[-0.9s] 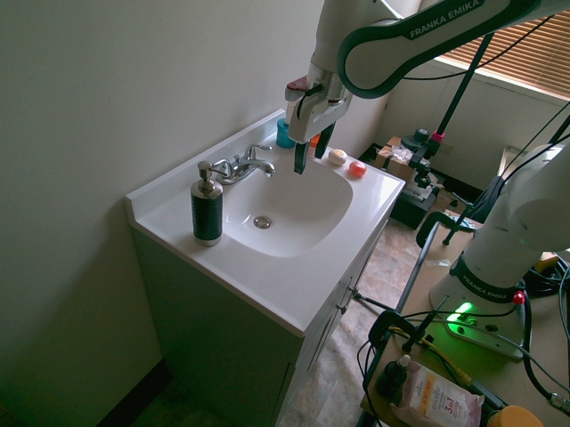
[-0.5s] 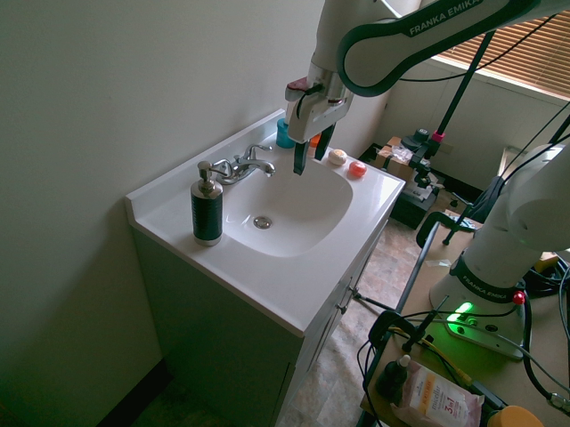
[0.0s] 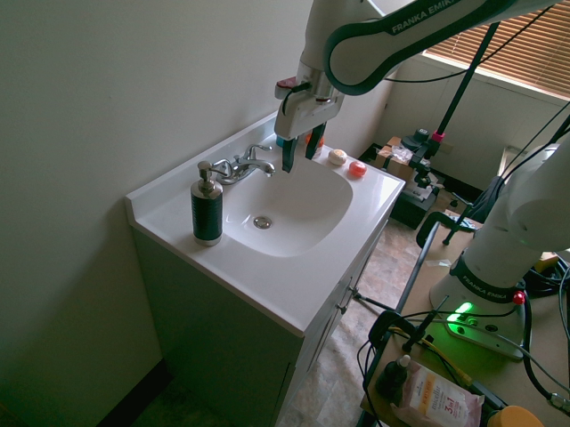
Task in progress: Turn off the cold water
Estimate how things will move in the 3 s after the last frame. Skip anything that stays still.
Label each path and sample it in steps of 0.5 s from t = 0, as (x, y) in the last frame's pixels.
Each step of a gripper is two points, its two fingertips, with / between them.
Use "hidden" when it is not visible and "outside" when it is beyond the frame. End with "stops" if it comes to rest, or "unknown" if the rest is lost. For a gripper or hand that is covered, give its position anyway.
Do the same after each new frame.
robot gripper: (287, 172)/(309, 159) (263, 162)/(289, 152) (253, 161)/(279, 153) (244, 162)/(270, 155) (242, 164)/(267, 156) (240, 159)/(263, 151) (247, 152)/(267, 144)

